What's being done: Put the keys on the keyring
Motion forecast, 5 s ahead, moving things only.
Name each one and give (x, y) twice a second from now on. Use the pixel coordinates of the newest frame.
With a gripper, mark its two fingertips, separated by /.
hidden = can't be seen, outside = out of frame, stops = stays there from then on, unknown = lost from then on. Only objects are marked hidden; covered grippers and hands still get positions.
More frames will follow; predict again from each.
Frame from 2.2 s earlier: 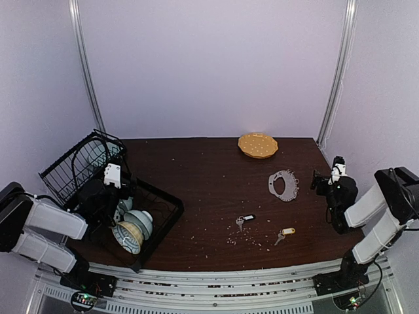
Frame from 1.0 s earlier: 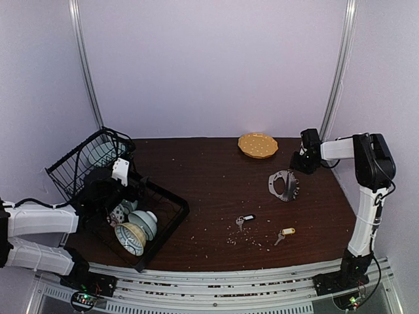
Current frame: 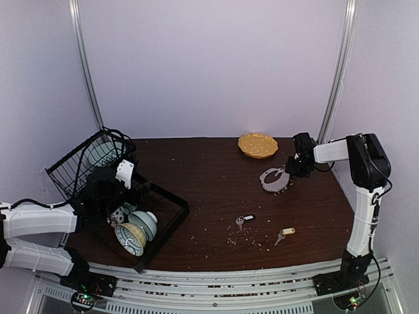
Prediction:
metal keyring plate with small rings: (275, 180) (263, 177) (239, 195) (224, 208) (223, 212) (223, 214) (224, 211) (220, 207) (216, 206) (219, 210) (210, 209)
robot's left gripper: (129, 171)/(152, 183) (139, 152)/(163, 166) (184, 143)/(200, 166) (212, 169)/(215, 184) (217, 178)/(217, 181) (215, 180)/(215, 180) (215, 176)/(217, 183) (219, 179)/(219, 179) (211, 182)/(211, 182) (212, 183)/(212, 183) (211, 187)/(211, 187)
robot's right gripper: (294, 171)/(294, 171) (277, 156)/(277, 156) (239, 160)/(239, 160) (223, 177)/(223, 177) (221, 182)/(221, 182) (221, 183)/(221, 183) (222, 183)/(222, 183) (225, 181)/(225, 181) (226, 178)/(229, 168) (227, 185)/(228, 176) (219, 186)/(220, 177)

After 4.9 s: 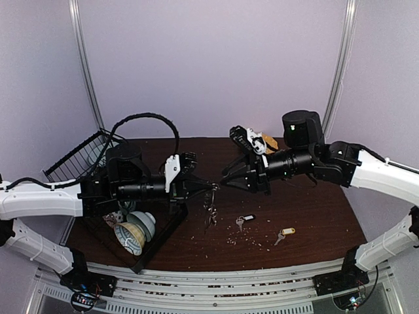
metal keyring plate with small rings: (211, 209) (209, 208) (215, 213) (228, 207) (222, 203) (223, 215) (221, 215) (221, 209) (216, 216) (212, 219) (217, 219)
robot's left gripper: (212, 187)/(212, 187) (212, 186)/(212, 186) (212, 186)/(212, 186) (205, 181)/(206, 191) (213, 184)/(214, 192) (218, 179)/(219, 187) (221, 184)/(221, 184) (217, 193)/(217, 193) (214, 190)/(214, 190) (213, 196)/(213, 196) (214, 197)/(214, 197)
robot's right gripper: (221, 182)/(221, 174) (218, 188)/(219, 183) (217, 188)/(217, 188) (227, 186)/(227, 186) (225, 186)/(225, 186) (225, 185)/(225, 185) (224, 183)/(224, 183) (231, 187)/(230, 174) (222, 198)/(222, 188) (219, 197)/(219, 189) (218, 195)/(218, 195)

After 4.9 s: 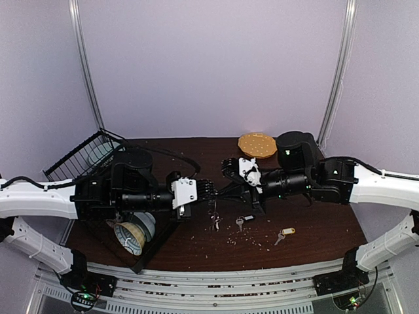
metal keyring plate with small rings: (214, 217) (225, 226) (233, 228) (232, 222) (230, 216) (226, 209) (226, 224) (225, 234) (219, 232) (220, 228) (222, 229)
robot's left gripper: (214, 197)/(214, 197) (203, 179)/(207, 201) (217, 187)/(219, 204) (227, 188)/(227, 195) (227, 187)/(227, 187) (225, 189)/(225, 189) (220, 205)/(220, 205) (220, 211)/(220, 211) (220, 215)/(220, 215) (220, 211)/(220, 211) (218, 207)/(218, 207)
robot's right gripper: (218, 195)/(218, 195) (228, 195)/(228, 195) (233, 197)/(233, 197) (231, 189)/(231, 189) (231, 185)/(231, 185) (237, 196)/(236, 180) (226, 201)/(225, 194) (225, 213)/(224, 208) (224, 214)/(224, 211) (224, 212)/(223, 205) (223, 206)/(222, 204)

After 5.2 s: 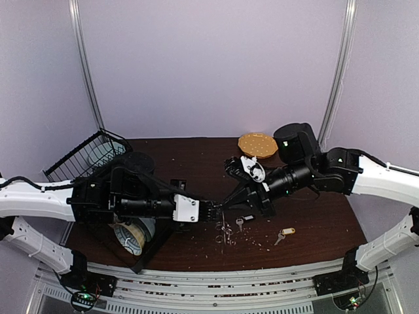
metal keyring plate with small rings: (223, 230) (222, 229) (223, 217) (224, 222) (225, 221) (222, 219) (227, 221) (227, 223) (230, 224) (224, 218) (227, 217)
robot's left gripper: (218, 206)/(218, 206) (219, 199)/(219, 203) (220, 196)/(221, 200) (221, 194)/(221, 199) (222, 193)/(222, 193) (222, 201)/(222, 201) (223, 206)/(223, 206) (222, 210)/(222, 210) (225, 201)/(225, 201) (222, 196)/(222, 196) (223, 195)/(223, 195)
robot's right gripper: (222, 205)/(222, 205) (223, 202)/(223, 202) (223, 199)/(223, 199) (223, 199)/(223, 199) (225, 196)/(225, 195) (225, 199)/(225, 199) (236, 177)/(235, 174) (233, 211)/(231, 203) (229, 209)/(229, 203) (242, 198)/(242, 191) (232, 197)/(232, 190)

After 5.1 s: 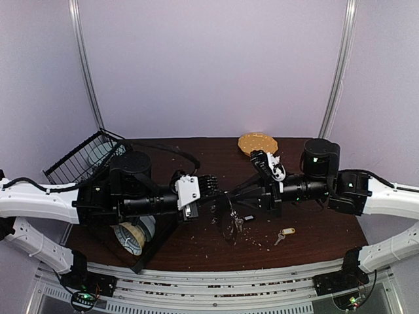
robot's left gripper: (223, 194)/(223, 194) (224, 199)/(224, 199) (224, 199)/(224, 199) (225, 199)/(225, 199) (222, 190)/(224, 201) (227, 189)/(228, 195) (224, 190)/(226, 204) (223, 185)/(225, 195) (227, 183)/(230, 196) (230, 187)/(230, 187) (228, 187)/(228, 187)
robot's right gripper: (231, 199)/(231, 193) (230, 199)/(230, 195) (230, 200)/(230, 197) (229, 198)/(229, 198) (236, 187)/(236, 187) (237, 190)/(237, 190) (237, 194)/(237, 194) (233, 191)/(233, 191) (234, 185)/(234, 185) (235, 181)/(235, 181) (234, 190)/(234, 182)

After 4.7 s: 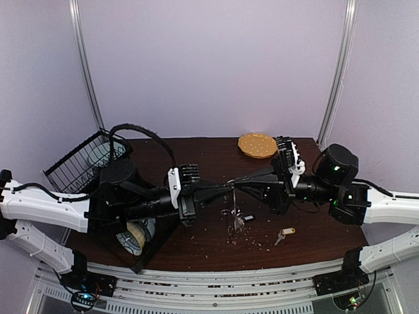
metal keyring plate with small rings: (232, 213) (228, 210) (226, 218) (227, 217) (227, 217) (225, 219) (223, 215) (229, 210) (216, 221) (222, 220) (232, 214)
robot's left gripper: (230, 187)/(230, 187) (225, 188)/(225, 188) (220, 198)/(220, 198) (221, 201)/(221, 201) (217, 190)/(220, 203) (212, 185)/(216, 198) (220, 183)/(223, 191) (223, 185)/(224, 190) (215, 186)/(218, 199) (213, 191)/(215, 203) (221, 188)/(222, 196)
robot's right gripper: (235, 183)/(235, 183) (240, 188)/(241, 178) (231, 194)/(231, 184) (225, 199)/(225, 195) (225, 196)/(225, 196) (227, 190)/(227, 190) (229, 182)/(229, 182) (228, 183)/(228, 183) (225, 191)/(225, 191) (227, 193)/(227, 193) (224, 186)/(224, 186)

